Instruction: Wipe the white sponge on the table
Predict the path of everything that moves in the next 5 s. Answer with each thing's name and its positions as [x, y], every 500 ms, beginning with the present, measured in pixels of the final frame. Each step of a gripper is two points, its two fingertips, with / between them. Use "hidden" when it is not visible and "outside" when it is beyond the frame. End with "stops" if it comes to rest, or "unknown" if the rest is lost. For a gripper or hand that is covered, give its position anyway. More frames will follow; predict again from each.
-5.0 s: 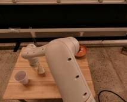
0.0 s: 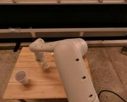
white sponge: [45, 65] [45, 64] [46, 64] [46, 64] [46, 63] [46, 63] [47, 62] [47, 62] [47, 61] [47, 61] [48, 60]
robot's right gripper: [41, 65]/[41, 65] [41, 65]/[41, 64] [41, 64]/[41, 63] [41, 63]/[41, 63] [41, 63]/[41, 62] [41, 62]/[41, 62] [42, 62]/[42, 62] [42, 62]/[42, 61] [42, 63]/[42, 60] stops

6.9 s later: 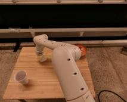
white sponge: [43, 59] [39, 62] [40, 63] [41, 64] [46, 64] [52, 62] [49, 58] [46, 56] [42, 58] [40, 61] [40, 63]
robot's right gripper: [37, 60]/[37, 59] [33, 64]/[33, 63] [34, 66]/[34, 65] [36, 66]/[36, 66] [40, 65]/[39, 65] [47, 62]/[47, 62] [43, 58]/[43, 57] [40, 56]/[39, 55] [35, 59]/[35, 59] [33, 63]/[33, 62] [34, 65]/[33, 65]

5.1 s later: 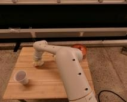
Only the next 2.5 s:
white sponge: [40, 63] [41, 63] [42, 64] [46, 64] [50, 63] [51, 60]
robot's right gripper: [34, 66]/[34, 65] [35, 65]/[35, 65] [36, 66]/[36, 65] [40, 66]/[40, 65] [44, 64]/[44, 63] [43, 59]/[43, 59]

